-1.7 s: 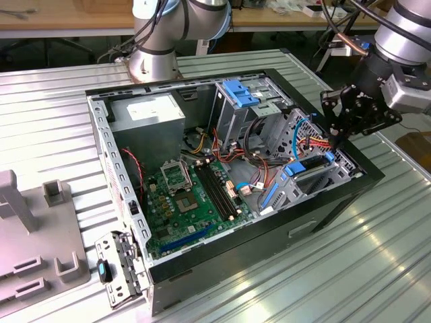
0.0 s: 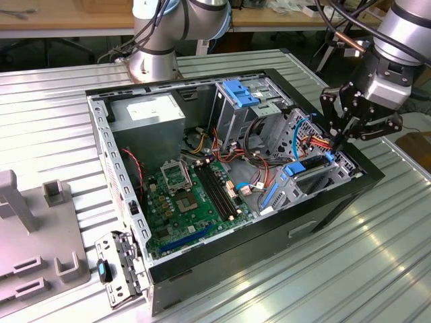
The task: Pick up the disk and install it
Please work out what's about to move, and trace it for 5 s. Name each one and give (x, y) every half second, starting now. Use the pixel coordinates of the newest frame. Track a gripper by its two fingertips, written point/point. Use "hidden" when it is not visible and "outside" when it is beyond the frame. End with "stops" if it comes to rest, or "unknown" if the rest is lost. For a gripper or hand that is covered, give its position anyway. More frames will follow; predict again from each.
gripper: (336, 143)/(340, 144) (336, 143)/(339, 145) (333, 144)/(336, 146) (333, 145)/(336, 147) (333, 146)/(336, 148) (333, 146)/(336, 149) (332, 146)/(335, 148) stops

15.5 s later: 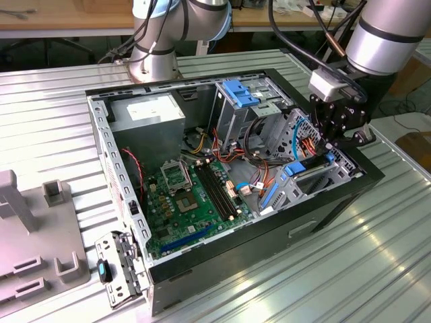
gripper: (321, 148)/(326, 153) (323, 150)/(323, 150) (323, 150)/(324, 150) (323, 150)/(324, 150) (323, 150)/(324, 150) (321, 151)/(321, 151) (323, 148)/(323, 148) (330, 138)/(330, 139) (336, 129)/(337, 129) (337, 127)/(337, 127) (334, 125)/(334, 125)

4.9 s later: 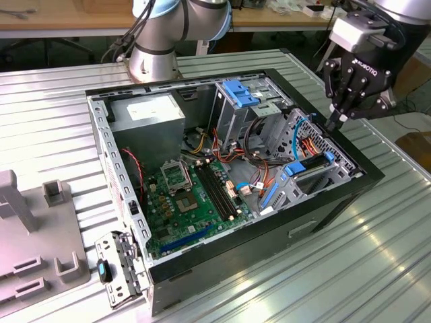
gripper: (335, 125)/(335, 126) (329, 120)/(330, 121) (320, 112)/(321, 112) (313, 104)/(313, 105) (311, 103)/(312, 103) (311, 103)/(312, 104) (310, 102)/(318, 109) (314, 105)/(322, 111) (315, 108)/(323, 114) (315, 111)/(322, 117) (315, 113)/(321, 119)

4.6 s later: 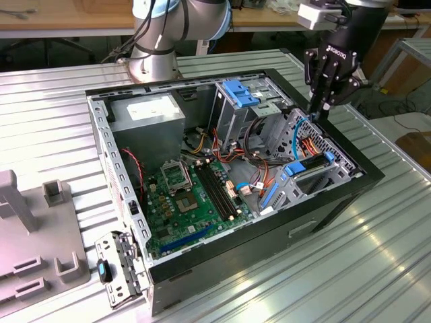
blue SATA data cable: (300, 133) (300, 133) (300, 133) (300, 133) (300, 133) (299, 133) (298, 133) (302, 137) (302, 141) (302, 144) (301, 145)
gripper: (315, 112)/(322, 118) (314, 113)/(321, 119) (313, 112)/(320, 118) (315, 115)/(321, 120) (317, 119)/(319, 120) (317, 119)/(319, 121) (314, 117)/(316, 119) (324, 123)/(327, 125) (325, 125)/(328, 127) (319, 141)/(327, 147) (317, 144)/(324, 149)

